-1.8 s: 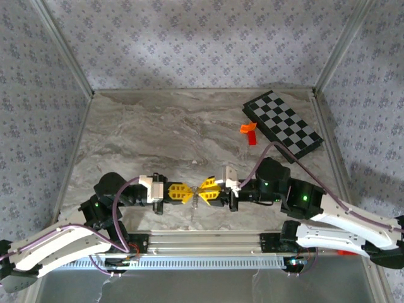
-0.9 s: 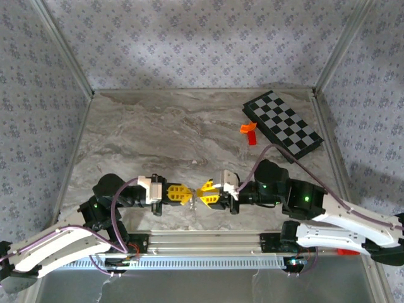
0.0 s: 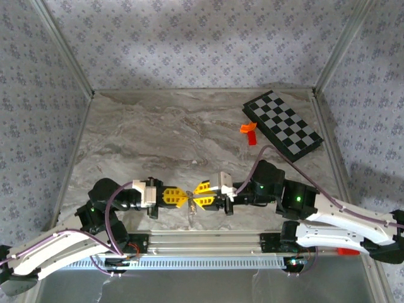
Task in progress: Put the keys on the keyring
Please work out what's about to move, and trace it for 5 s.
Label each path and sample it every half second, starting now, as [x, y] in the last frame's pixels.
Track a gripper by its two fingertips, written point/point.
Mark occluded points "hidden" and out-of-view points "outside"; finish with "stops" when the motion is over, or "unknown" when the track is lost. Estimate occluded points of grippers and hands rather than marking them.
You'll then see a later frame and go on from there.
metal keyring plate with small rings: [191, 207] [189, 207] [189, 206] [191, 204] [191, 203] [191, 203] [192, 203] [194, 204] [196, 204] stops
key with yellow tag: [183, 201] [183, 201] [184, 198] [188, 195] [189, 196] [190, 196] [190, 197] [190, 198] [191, 198] stops
robot's left gripper: [189, 195]/[189, 195] [189, 196]/[189, 196] [191, 191]/[191, 195] [192, 187]/[192, 191] [195, 189]/[195, 192] [194, 188]/[195, 193] [194, 192]/[194, 192] [195, 193]/[195, 193] [196, 194]/[196, 194] [197, 194]/[197, 194] [200, 195]/[200, 195]
robot's right gripper: [194, 200]/[194, 193] [189, 199]/[189, 195] [192, 196]/[192, 196] [196, 192]/[196, 192] [198, 193]/[198, 193] [197, 194]/[197, 194] [198, 194]/[198, 194] [199, 196]/[200, 192] [199, 196]/[199, 194] [202, 198]/[202, 193] [203, 200]/[203, 192]

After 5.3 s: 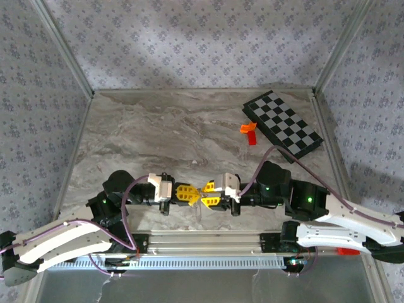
metal keyring plate with small rings: [199, 205] [195, 206] [201, 191] [205, 200] [205, 199] [204, 198] [204, 197] [203, 200] [203, 201] [200, 203] [201, 207]
key with yellow tag: [194, 199] [193, 196] [202, 188] [201, 190] [199, 191] [198, 191] [197, 191] [197, 191] [197, 192] [195, 194] [194, 195]
robot's left gripper: [200, 194]/[200, 194] [197, 188]/[198, 191] [191, 178]/[192, 188] [200, 181]/[201, 188] [201, 182]/[201, 188] [199, 183]/[200, 188] [199, 184]/[200, 189] [199, 184]/[200, 188] [200, 187]/[200, 187] [199, 190]/[199, 190] [198, 191]/[198, 191]
robot's right gripper: [202, 199]/[202, 192] [200, 192]/[200, 192] [202, 183]/[202, 183] [204, 188]/[204, 188] [204, 189]/[204, 188] [203, 188]/[203, 187] [202, 188]/[202, 188] [202, 189]/[202, 189] [202, 189]/[202, 188] [201, 192]/[201, 188] [201, 197]/[202, 191]

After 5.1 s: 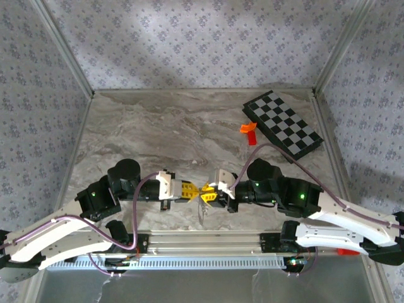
metal keyring plate with small rings: [202, 207] [200, 207] [198, 208] [195, 210] [191, 210] [192, 208] [193, 208] [192, 208] [191, 207] [193, 207] [196, 208]
key with yellow tag: [194, 196] [194, 197] [193, 198] [191, 200] stops
robot's right gripper: [202, 196]/[202, 191] [201, 197]/[201, 194] [202, 199]/[202, 195] [198, 199]/[198, 199] [197, 202]/[198, 195] [198, 204]/[198, 198] [194, 202]/[194, 199] [194, 201]/[194, 201] [195, 200]/[195, 200] [199, 196]/[199, 196] [197, 195]/[197, 195]

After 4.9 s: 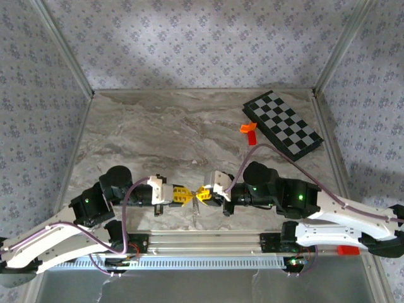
metal keyring plate with small rings: [196, 208] [196, 208] [200, 187] [206, 166] [211, 158] [203, 154] [197, 154] [200, 160] [206, 166] [210, 168] [210, 168]
key with yellow tag: [188, 199] [190, 197] [201, 179] [211, 160] [215, 155] [208, 149] [205, 151] [209, 166] [217, 182] [222, 190] [223, 192]
robot's left gripper: [193, 195]/[193, 196] [193, 194]/[193, 194] [193, 182]/[196, 194] [188, 171]/[198, 196] [187, 172]/[199, 197] [186, 169]/[199, 193] [184, 168]/[198, 191] [181, 166]/[197, 188] [174, 159]/[193, 177] [161, 154]/[183, 164] [146, 151]/[170, 157]
robot's right gripper: [197, 195]/[197, 194] [198, 193]/[198, 193] [203, 174]/[203, 174] [212, 153]/[213, 153] [212, 145]/[213, 145] [203, 138]/[203, 138] [200, 142]/[201, 142] [208, 161]/[208, 161] [217, 182]/[217, 182] [221, 189]/[223, 188] [221, 185]/[227, 182]

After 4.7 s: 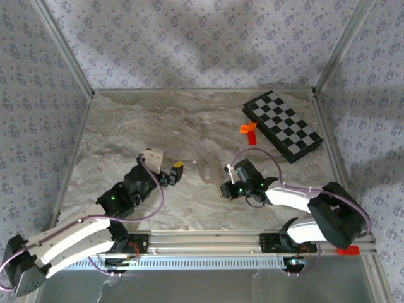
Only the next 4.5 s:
robot's left gripper: [155, 153]/[178, 161] [141, 152]/[165, 157] [123, 155]/[149, 157] [115, 163]/[141, 164] [112, 170]/[136, 169] [107, 165]/[131, 162] [110, 161]/[134, 159] [112, 155]/[135, 153] [114, 151]/[137, 149] [111, 144]/[133, 142]
robot's right gripper: [221, 190]/[225, 189] [224, 180]/[235, 175] [251, 163]/[274, 160] [268, 163]/[292, 164] [267, 168]/[291, 167] [269, 160]/[293, 161] [272, 154]/[294, 156] [271, 148]/[293, 149] [273, 144]/[295, 146] [274, 143]/[296, 145]

